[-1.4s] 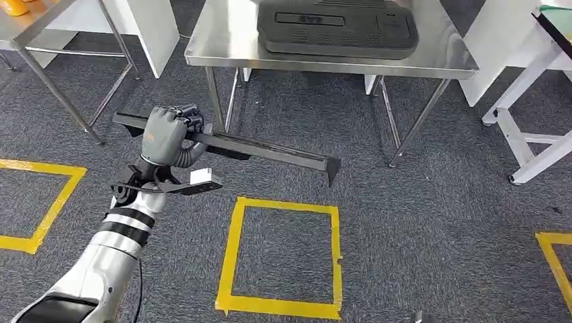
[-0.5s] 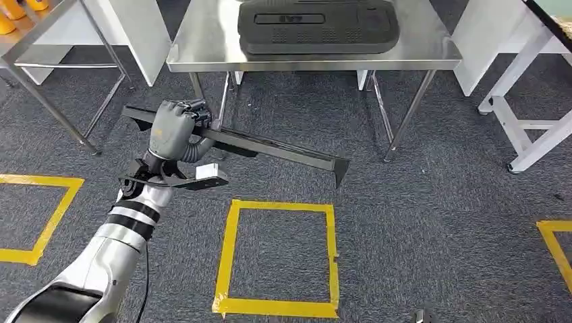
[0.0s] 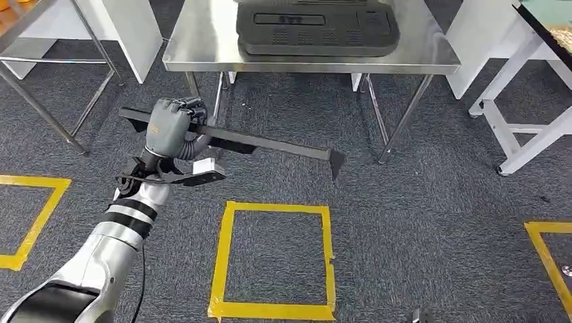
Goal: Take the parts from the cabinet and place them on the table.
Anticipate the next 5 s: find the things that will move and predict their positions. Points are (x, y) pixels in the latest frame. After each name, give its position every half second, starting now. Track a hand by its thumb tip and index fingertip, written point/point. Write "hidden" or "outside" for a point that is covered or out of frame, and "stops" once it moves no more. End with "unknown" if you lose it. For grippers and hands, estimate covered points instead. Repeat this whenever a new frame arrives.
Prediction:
black plastic license plate holder: (231, 140) (232, 141) (233, 143) (234, 145) (227, 147) (227, 146) (236, 142) (246, 135) (253, 130) (259, 134) (265, 135)
left robot hand: (212, 119)/(198, 120) (213, 120)/(200, 121) (214, 122)/(201, 123) (215, 126)/(202, 126) (211, 130)/(198, 130) (211, 130)/(198, 130) (221, 125)/(208, 125) (234, 115)/(220, 115) (242, 109)/(227, 108) (249, 112)/(235, 111) (255, 111)/(240, 110)

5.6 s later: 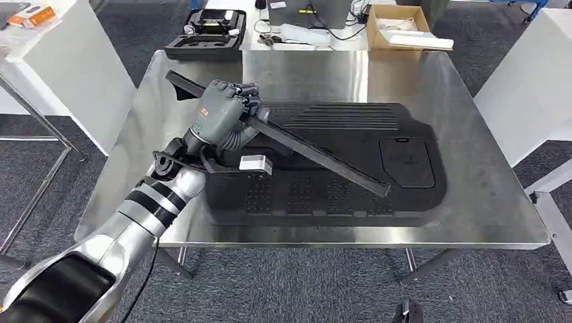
black plastic license plate holder: (274, 137) (280, 134) (291, 142) (305, 147) (313, 152) (324, 143) (319, 143) (314, 147) (310, 146) (307, 138) (304, 129)
left robot hand: (265, 111)/(250, 110) (269, 111)/(255, 108) (281, 117)/(267, 114) (295, 123)/(282, 119) (306, 128)/(294, 123) (317, 118)/(305, 114) (317, 120)/(306, 117) (313, 128)/(303, 124) (310, 129)/(301, 124) (307, 120)/(300, 114) (304, 112)/(299, 104)

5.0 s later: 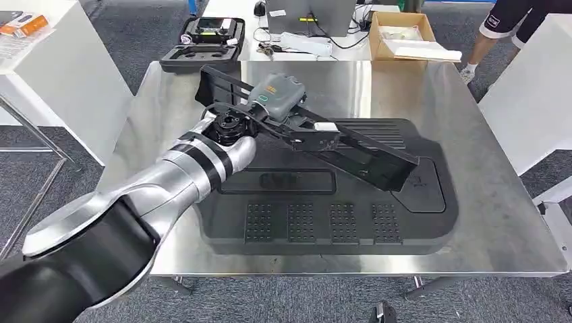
black plastic license plate holder: (304, 129) (302, 142) (300, 144) (298, 145) (295, 148) (295, 148) (292, 161) (288, 178) (283, 194) (275, 209) (275, 210)
left robot hand: (304, 112)/(299, 104) (295, 119)/(305, 91) (283, 123)/(304, 83) (274, 128)/(290, 99) (269, 134)/(284, 108) (273, 124)/(290, 95) (279, 118)/(300, 89) (285, 114)/(310, 86) (291, 110)/(320, 83) (298, 104)/(329, 80) (314, 78)/(345, 50)

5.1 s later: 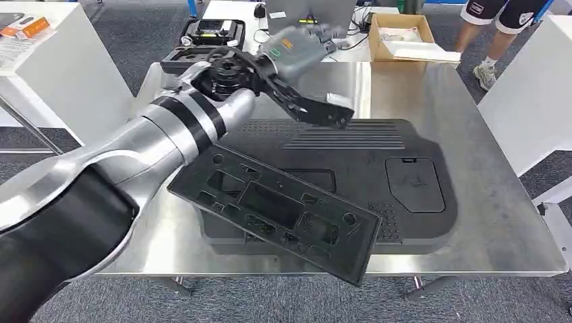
black plastic license plate holder: (274, 211) (275, 212) (279, 211) (268, 203) (262, 186) (267, 163) (284, 139) (292, 115) (293, 98) (290, 83) (296, 63)
left robot hand: (317, 73)/(349, 44) (272, 86)/(285, 39) (241, 95)/(250, 53) (226, 99)/(234, 63) (221, 100)/(228, 65) (216, 101)/(222, 66) (196, 106)/(200, 74) (150, 120)/(151, 91) (92, 205)/(80, 181) outside outside

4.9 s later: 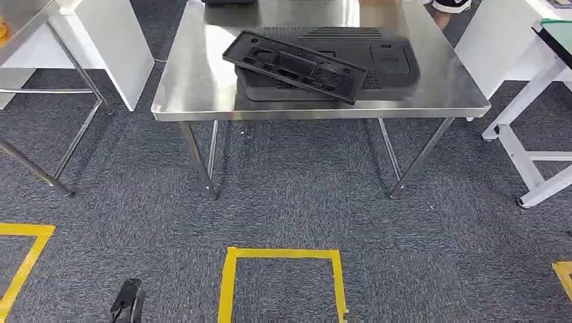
black plastic license plate holder: (295, 67) (302, 49) (307, 43) (369, 43) (407, 48) (470, 67) (530, 84) (563, 93) hidden hidden hidden

